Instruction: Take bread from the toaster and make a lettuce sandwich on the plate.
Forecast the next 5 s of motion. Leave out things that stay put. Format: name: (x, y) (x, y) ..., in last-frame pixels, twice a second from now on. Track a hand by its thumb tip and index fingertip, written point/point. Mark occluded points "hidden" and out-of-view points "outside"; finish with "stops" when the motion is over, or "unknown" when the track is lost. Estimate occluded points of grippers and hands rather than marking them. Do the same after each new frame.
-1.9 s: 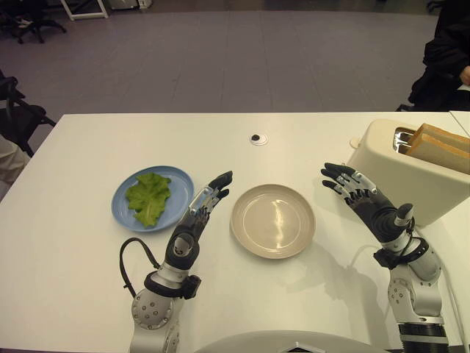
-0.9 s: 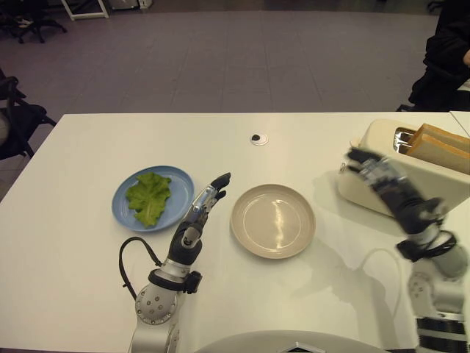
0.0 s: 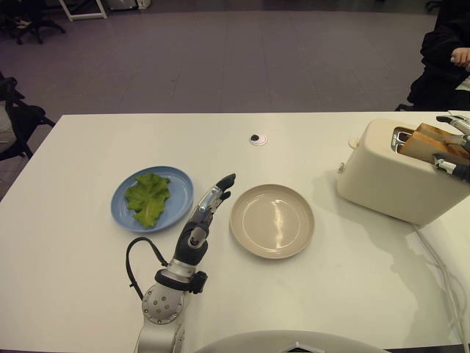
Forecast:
white bread slice: (430, 162) (441, 132) (330, 163) (304, 189) (278, 215) (273, 220) stops
green lettuce leaf: (148, 198) (148, 198) (148, 198) (148, 197) (148, 197) (151, 196) (181, 201) (229, 211) (277, 221) stops
left robot hand: (195, 237)/(234, 175) (193, 235)/(233, 174) (181, 229)/(217, 165) (167, 223)/(179, 174) (153, 216)/(140, 182) (144, 210)/(135, 180) (171, 213)/(166, 182) (222, 222)/(217, 187) (272, 230)/(268, 193) (258, 218)/(258, 174) (220, 226)/(251, 169)
right robot hand: (434, 157)/(437, 118) (464, 147)/(457, 89) (347, 146)/(323, 124) (325, 171)/(300, 145) (304, 196)/(277, 167) (299, 203)/(273, 171) (306, 203)/(280, 167) (317, 200)/(291, 162) (328, 197)/(302, 157) (370, 167)/(353, 109) (425, 151)/(430, 123)

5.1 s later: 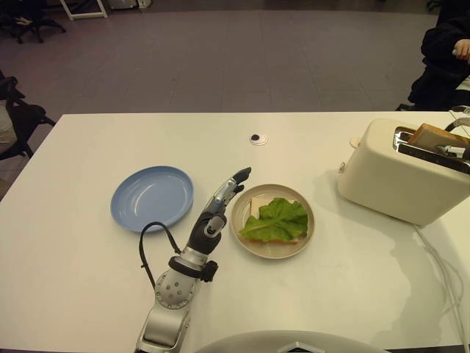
white bread slice: (273, 220) (273, 220) (273, 220) (273, 220) (272, 220) (270, 220) (269, 213) (267, 200) (265, 186) (261, 169) (261, 169)
white bread slice: (438, 154) (449, 113) (354, 154) (292, 201) (280, 212) (276, 214) (273, 207) (271, 194) (269, 179) (266, 160) (266, 160)
green lettuce leaf: (277, 221) (277, 221) (277, 221) (276, 222) (275, 222) (274, 222) (272, 215) (270, 202) (267, 188) (264, 170) (264, 170)
beige plate: (272, 221) (272, 221) (272, 221) (272, 221) (272, 221) (271, 221) (269, 214) (267, 201) (265, 186) (261, 168) (261, 168)
left robot hand: (211, 229)/(250, 169) (206, 226)/(244, 167) (207, 224)/(242, 163) (234, 229)/(252, 171) (254, 247)/(264, 192) (272, 266)/(277, 216) (273, 262)/(275, 224) (262, 242)/(264, 221) (255, 226)/(257, 215) (244, 226)/(254, 193) (182, 232)/(221, 176)
right robot hand: (436, 149)/(446, 129) outside (346, 155)/(332, 137) (298, 189)/(290, 171) (301, 170)/(289, 152) (319, 137)/(301, 117) (314, 151)/(298, 133) (292, 198)/(285, 184) (277, 231)/(274, 217) (307, 212)/(281, 180) (382, 185)/(311, 157)

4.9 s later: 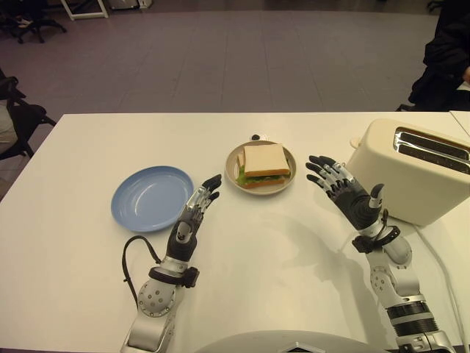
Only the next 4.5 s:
right robot hand: (381, 185)/(309, 157) (387, 184)/(318, 157) (377, 191)/(313, 163) (375, 192)/(313, 163) (376, 191)/(313, 162) (377, 190)/(314, 162) (377, 190)/(314, 161) (377, 190)/(315, 161) (373, 188)/(320, 159) (368, 185)/(325, 157)

